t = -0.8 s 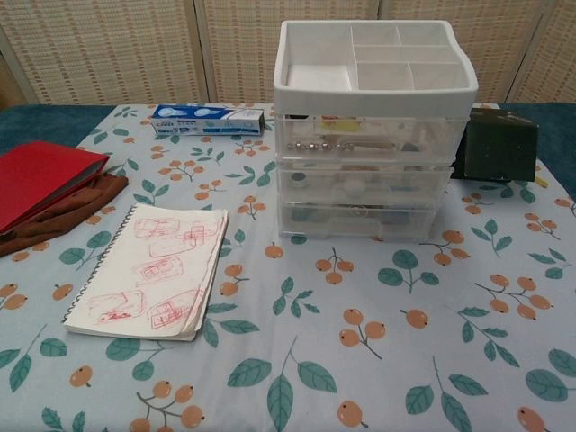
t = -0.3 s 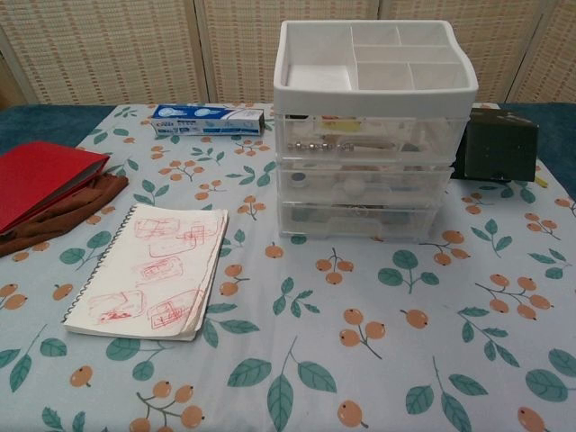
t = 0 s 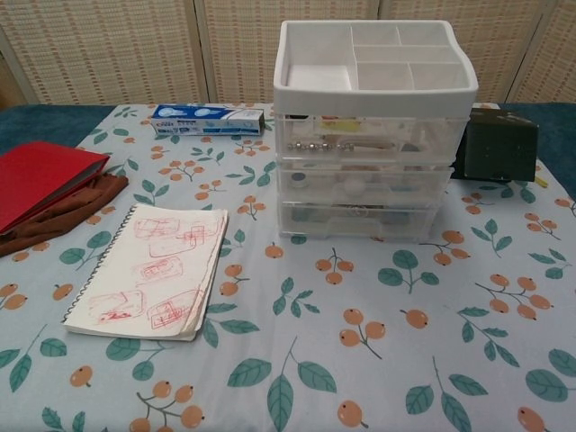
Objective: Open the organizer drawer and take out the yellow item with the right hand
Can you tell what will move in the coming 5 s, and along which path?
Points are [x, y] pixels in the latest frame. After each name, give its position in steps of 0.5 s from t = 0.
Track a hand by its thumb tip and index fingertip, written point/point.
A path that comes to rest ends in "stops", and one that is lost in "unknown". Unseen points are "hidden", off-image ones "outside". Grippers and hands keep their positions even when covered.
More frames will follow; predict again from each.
clear plastic drawer: [369, 127] [369, 127] [369, 127] [369, 127] [369, 127] [364, 127] [364, 133] [365, 136] [365, 136] [366, 139] [374, 157]
yellow wrapped candy: [340, 122] [340, 122] [340, 122] [340, 122] [340, 122] [337, 123] [337, 128] [337, 131] [337, 131] [338, 132] [342, 147]
right robot hand: outside [509, 220]/[464, 154] [475, 231]/[410, 158] [433, 235]/[360, 157] [406, 229]/[342, 154] [397, 227]/[331, 156] [404, 239]/[330, 168] [436, 240]/[349, 153] [461, 224]/[370, 133] [472, 211]/[384, 136] [496, 234]/[396, 173]

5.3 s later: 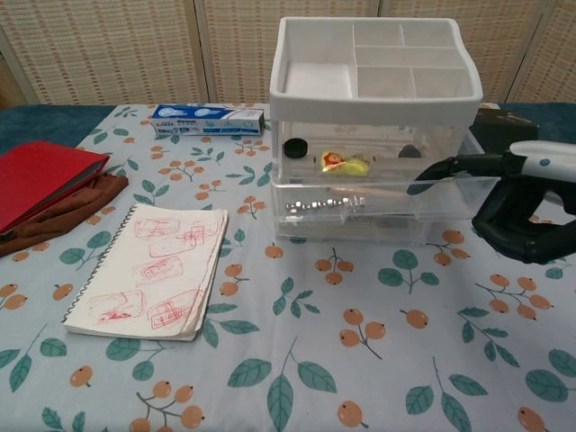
yellow wrapped candy: [346, 164] [347, 178] [347, 178] [347, 178] [347, 178] [346, 180] [345, 181] [348, 170] [354, 152] [469, 95] [555, 145]
right robot hand: [524, 257]/[409, 192] [547, 259]/[432, 170] [493, 189]/[420, 110] [428, 162]/[378, 110] [386, 182]/[352, 146] [376, 195]/[344, 168] [367, 195]/[336, 170] [360, 181]/[335, 161] [358, 162]/[342, 147] [468, 108]/[458, 89] [565, 156]/[548, 132]

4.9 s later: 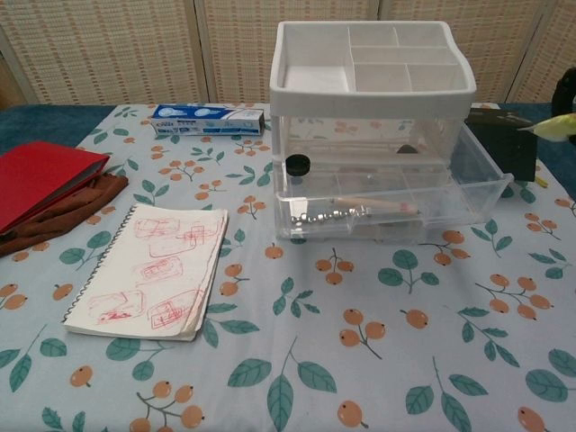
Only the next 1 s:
yellow wrapped candy: [558, 128] [544, 212] hidden
right robot hand: [570, 139]/[560, 118] [546, 228]/[502, 191] [574, 203]/[554, 135]

